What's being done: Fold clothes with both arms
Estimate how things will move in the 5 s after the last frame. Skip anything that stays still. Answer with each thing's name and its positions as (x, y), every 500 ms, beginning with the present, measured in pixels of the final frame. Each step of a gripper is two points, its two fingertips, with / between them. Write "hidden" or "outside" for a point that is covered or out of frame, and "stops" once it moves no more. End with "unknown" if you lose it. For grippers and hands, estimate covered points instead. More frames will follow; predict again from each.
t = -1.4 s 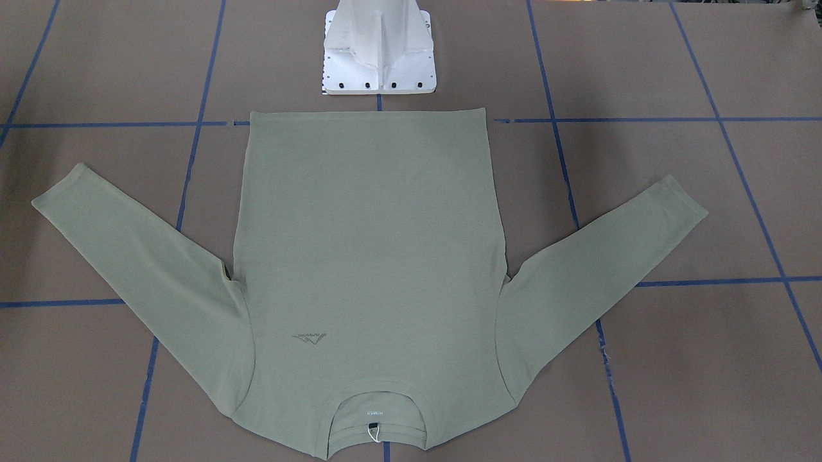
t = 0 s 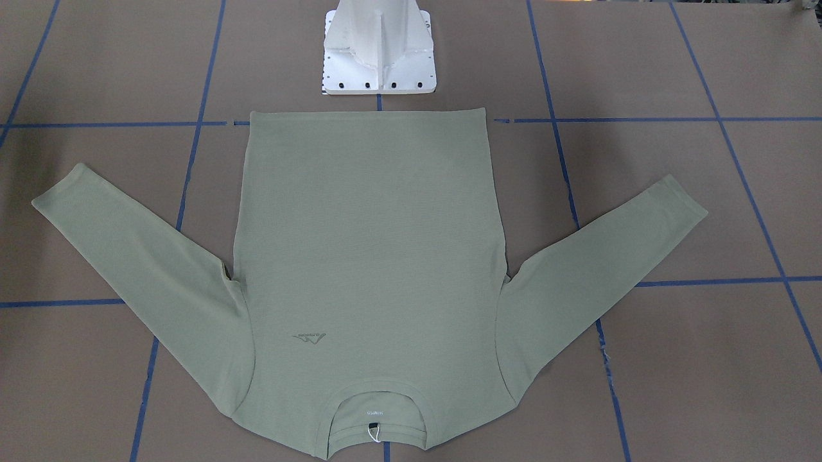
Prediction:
robot's right gripper: outside outside (35, 185)/outside (52, 189)/(5, 192) (69, 190)/(23, 195) (75, 189)/(30, 194) (74, 190)/(29, 194) (72, 189)/(47, 192) (62, 191)/(62, 191) (66, 190)/(58, 191) (78, 185)/(37, 190)

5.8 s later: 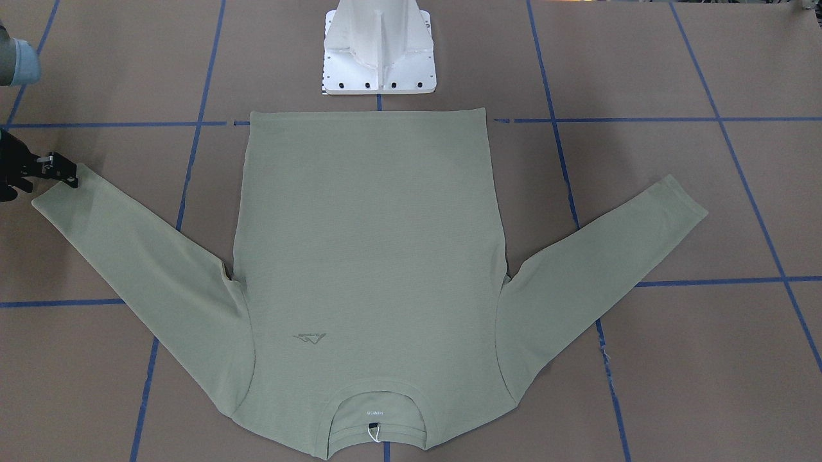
green long-sleeve shirt: (371, 280) (372, 280) (372, 280) (372, 280) (378, 281) (385, 282) (393, 282) (400, 281) stops
robot's right gripper: (77, 184)/(35, 189) (73, 187)/(49, 189) (72, 185)/(70, 186) (90, 193)/(87, 194) (105, 241)/(103, 241) (174, 310)/(171, 311) (312, 311)/(309, 312) (440, 246)/(438, 247) (466, 226)/(464, 227) (481, 237)/(478, 238) (524, 229)/(504, 240)

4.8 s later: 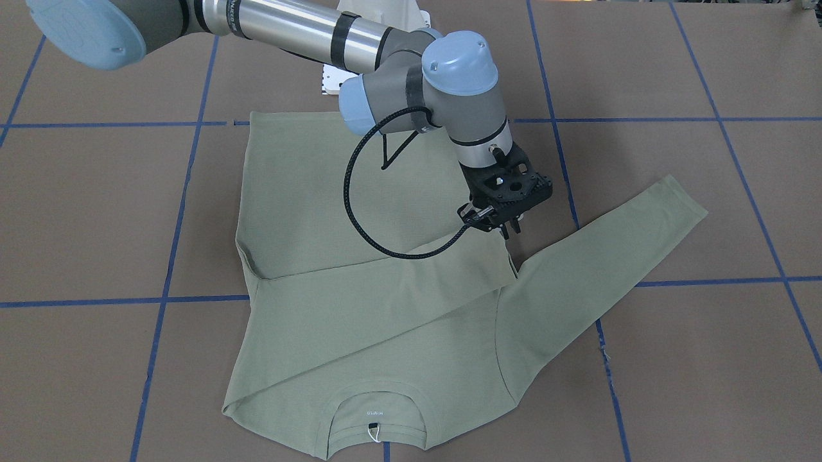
robot's left gripper: outside outside outside outside (798, 204)/(749, 197) (751, 199)/(708, 199) (728, 180)/(690, 184) (703, 193)/(667, 199) stops
robot's right gripper: (512, 232)/(505, 236) (527, 231)/(485, 249) (499, 251)/(448, 265) (463, 276)/(414, 285) (432, 295)/(380, 304) (310, 299)/(249, 306) (145, 274)/(80, 282) (112, 255)/(49, 262) (111, 250)/(48, 257) stops

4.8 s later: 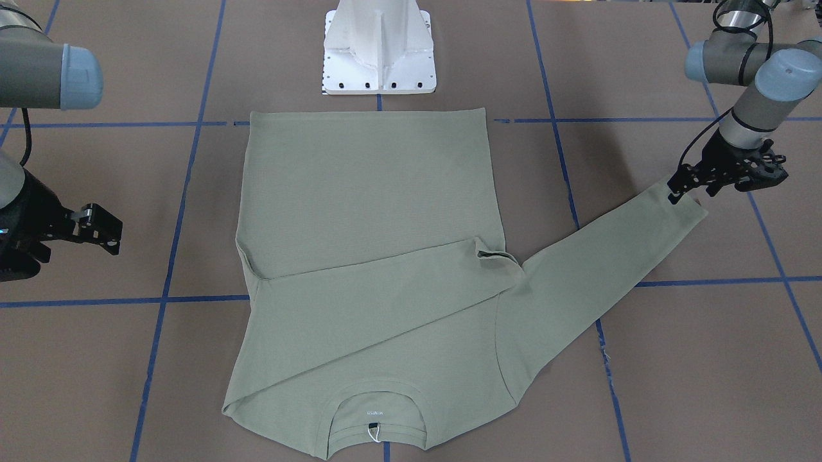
robot's left gripper: (706, 195)/(671, 202) (704, 195)/(668, 201) (702, 195)/(668, 201) (692, 199)/(672, 203) (697, 197)/(668, 202) (699, 195)/(666, 201) (693, 196)/(666, 201) (685, 198)/(669, 201) (667, 195)/(666, 195) (645, 198)/(644, 198) (590, 247)/(588, 247)
robot's right gripper: (115, 249)/(52, 256) (115, 249)/(52, 256) (116, 249)/(52, 256) (116, 249)/(52, 256) (116, 249)/(53, 256) (116, 249)/(52, 256) (115, 248)/(52, 255) (114, 248)/(51, 255) (114, 248)/(50, 255) (108, 246)/(45, 253) (100, 238)/(38, 243)

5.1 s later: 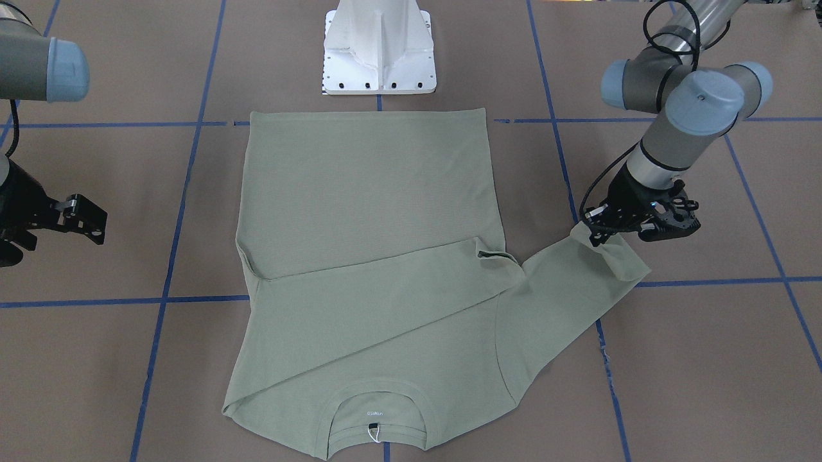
green long-sleeve shirt: (397, 280) (386, 279) (375, 278) stops
robot's left gripper: (582, 255)/(580, 256) (493, 277)/(491, 278) (334, 247)/(332, 247) (305, 251)/(303, 251) (271, 239)/(269, 239) (248, 223)/(224, 220) (316, 227)/(264, 218) (419, 210)/(371, 199) (471, 191)/(426, 178) (485, 181)/(441, 168) (479, 177)/(435, 164)
robot's right gripper: (98, 237)/(36, 242) (80, 233)/(19, 236) (61, 229)/outside (59, 231)/outside (60, 231)/outside (65, 232)/(4, 233) (70, 229)/(9, 230) (133, 198)/(77, 197) (219, 159)/(171, 156) (268, 133)/(227, 128) (280, 124)/(242, 119)

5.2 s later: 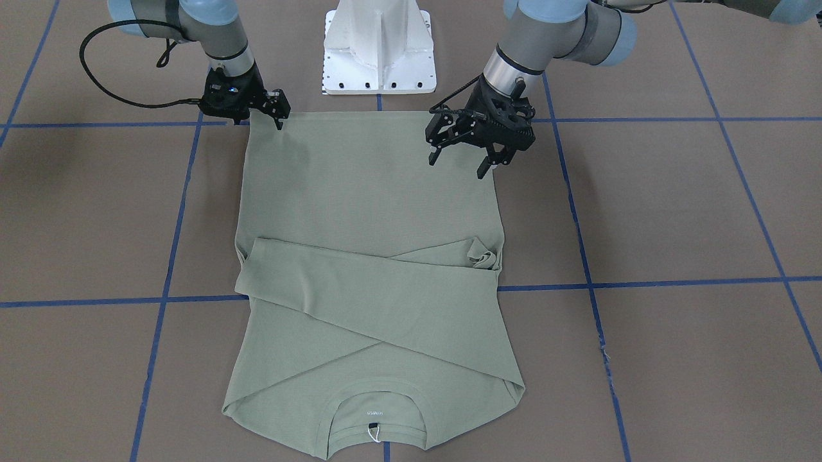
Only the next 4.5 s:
robot's left gripper: (476, 176)/(433, 163) (475, 176)/(432, 163) (476, 176)/(432, 163) (476, 176)/(432, 163) (475, 176)/(432, 163) (475, 176)/(432, 163) (476, 176)/(432, 163) (476, 176)/(432, 163) (462, 146)/(423, 140) (480, 115)/(443, 116)
robot's right gripper: (280, 128)/(242, 123) (276, 127)/(238, 123) (273, 127)/(240, 123) (266, 127)/(249, 125) (266, 127)/(242, 123) (264, 125)/(243, 122) (258, 123)/(252, 123) (259, 118)/(257, 118) (256, 120)/(254, 120) (251, 124)/(249, 124)

